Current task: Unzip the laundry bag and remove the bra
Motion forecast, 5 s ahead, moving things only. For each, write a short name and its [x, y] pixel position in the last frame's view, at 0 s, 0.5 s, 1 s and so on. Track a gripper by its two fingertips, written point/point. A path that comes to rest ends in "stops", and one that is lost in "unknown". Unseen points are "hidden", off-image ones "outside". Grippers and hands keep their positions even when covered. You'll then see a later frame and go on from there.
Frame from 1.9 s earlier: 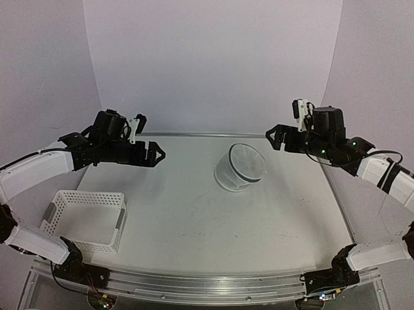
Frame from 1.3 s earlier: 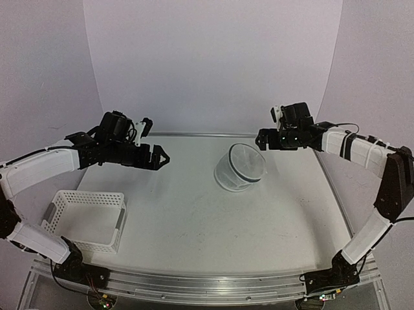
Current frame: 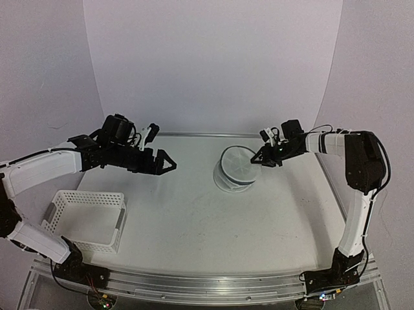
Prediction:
white mesh laundry bag: [237, 169] [232, 173] [219, 182] [208, 183] [201, 184] [199, 189] [205, 186] [209, 188] [210, 191] [212, 189] [223, 176]
robot's left gripper: [156, 166]/[176, 167] [168, 179]/[186, 178] [172, 193]/[188, 185] [175, 198]/[187, 184] [180, 195]/[189, 182] [186, 190]/[187, 189] [191, 185]/[192, 184] [196, 187]/[197, 187] [198, 188]/[198, 187] [199, 189]/[199, 188] [195, 188]/[200, 179]
robot's right gripper: [252, 161]/[254, 163] [245, 165]/[246, 166] [230, 171]/[231, 172] [217, 170]/[218, 171] [208, 173]/[209, 174] [209, 178]/[210, 179] [217, 166]/[226, 174] [233, 169]/[247, 175] [225, 183]/[238, 189] [227, 186]/[227, 186] [236, 172]/[236, 172]

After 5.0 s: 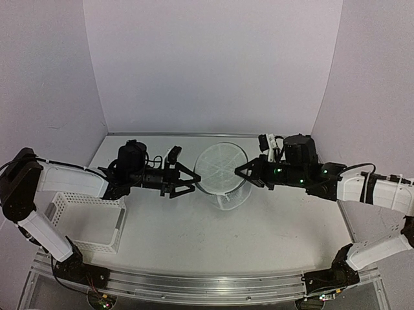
white mesh laundry bag: [223, 176] [221, 176] [216, 180] [214, 180] [204, 178] [201, 179] [200, 177] [201, 174] stops
robot's left gripper: [195, 188]/[200, 179] [194, 186]/[199, 175] [195, 188]/[199, 179] [199, 185]/[199, 184] [193, 177]/[193, 177] [191, 176]/[191, 175] [190, 172]/[190, 172] [190, 168]/[190, 167] stops
robot's right gripper: [236, 171]/[237, 172] [233, 171]/[234, 172] [227, 174]/[227, 175] [225, 174]/[226, 175] [226, 170]/[234, 175] [225, 179]/[233, 176] [220, 199]/[228, 185] [213, 191]/[220, 180] [211, 181]/[217, 174] [210, 180]/[216, 174] [212, 177]/[215, 174]

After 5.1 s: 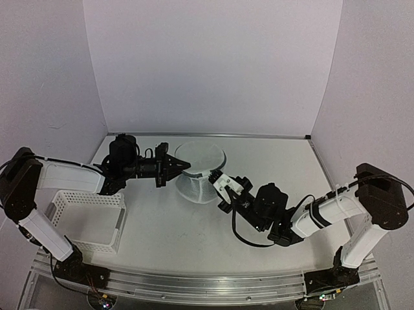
white mesh laundry bag: [200, 172] [201, 170] [201, 171] [203, 172] [207, 177] [211, 183] [214, 190] [219, 195] [218, 197] [211, 198] [206, 198]
robot's left gripper: [189, 166]/[189, 165] [189, 165]/[189, 164] [189, 166]/[189, 165] [191, 167]/[191, 167] [194, 174]/[195, 174] [196, 180]/[197, 180] [200, 186]/[200, 186] [203, 189]/[204, 187] [200, 187]/[202, 180] [188, 186]/[195, 175] [179, 187]/[190, 176]
robot's right gripper: [211, 177]/[215, 173] [213, 176]/[213, 176] [214, 176]/[214, 175] [224, 175]/[224, 174] [234, 179]/[234, 178] [244, 181]/[244, 181] [247, 187]/[248, 187] [247, 200]/[248, 199] [244, 207]/[245, 206] [232, 206]/[233, 206] [223, 209]/[223, 208]

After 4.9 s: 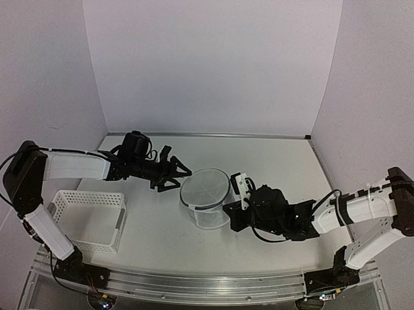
white mesh laundry bag: [206, 198] [206, 198] [207, 198] [211, 199] stops
robot's left gripper: [180, 185]/[191, 174] [177, 207]/[189, 196] [192, 216]/[204, 205] [197, 207]/[208, 196] [195, 195]/[204, 184] [193, 184]/[201, 172] [179, 199]/[189, 187] [188, 203]/[196, 192] [192, 205]/[197, 198] [198, 198]/[198, 197] [196, 196]/[197, 195]
robot's right gripper: [224, 208]/[225, 207] [221, 207]/[222, 207] [220, 207]/[221, 207] [218, 215]/[219, 215] [210, 217]/[211, 217] [204, 212]/[204, 212] [206, 210]/[206, 210] [206, 210]/[206, 210] [208, 214]/[209, 213] [211, 212]/[212, 212] [224, 208]/[225, 207]

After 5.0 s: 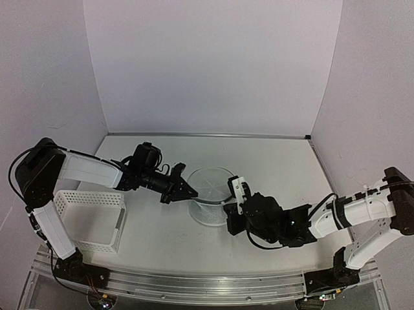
white mesh laundry bag: [212, 196] [210, 193] [208, 184] [206, 182] [197, 189] [193, 189] [188, 189] [191, 191] [193, 192] [192, 193] [191, 195]
robot's left gripper: [196, 196]/[197, 195] [195, 189]/[196, 189] [190, 183]/[191, 183] [188, 169]/[190, 168] [180, 169]/[187, 165] [165, 162]/[178, 155] [159, 185]/[171, 175] [171, 193]/[182, 182] [173, 198]/[185, 187] [177, 199]/[182, 194] [181, 196]/[181, 196]
robot's right gripper: [226, 207]/[226, 207] [241, 192]/[242, 192] [240, 188]/[240, 188] [231, 193]/[231, 192] [216, 199]/[217, 198] [206, 200]/[206, 200] [195, 200]/[196, 200] [187, 202]/[187, 202] [185, 203]/[185, 203] [183, 205]/[184, 205] [189, 212]/[189, 211]

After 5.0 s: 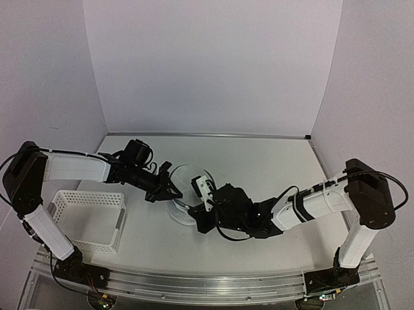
white mesh laundry bag: [191, 195] [190, 196] [195, 189] [201, 183] [206, 188] stops
robot's left gripper: [181, 196]/[181, 196] [181, 196]/[182, 195] [184, 188]/[185, 188] [190, 181]/[190, 181] [192, 174]/[196, 171] [176, 171]/[189, 165] [164, 184]/[178, 175] [178, 192]/[189, 181] [188, 194]/[195, 186] [193, 190]/[194, 189] [194, 190]/[194, 190]
robot's right gripper: [190, 212]/[190, 212] [205, 209]/[206, 209] [226, 195]/[227, 195] [231, 192]/[231, 192] [227, 203]/[228, 203] [215, 206]/[216, 206] [197, 205]/[198, 205] [193, 205]/[193, 205] [194, 207]/[194, 207] [197, 207]/[197, 207] [207, 208]/[208, 208]

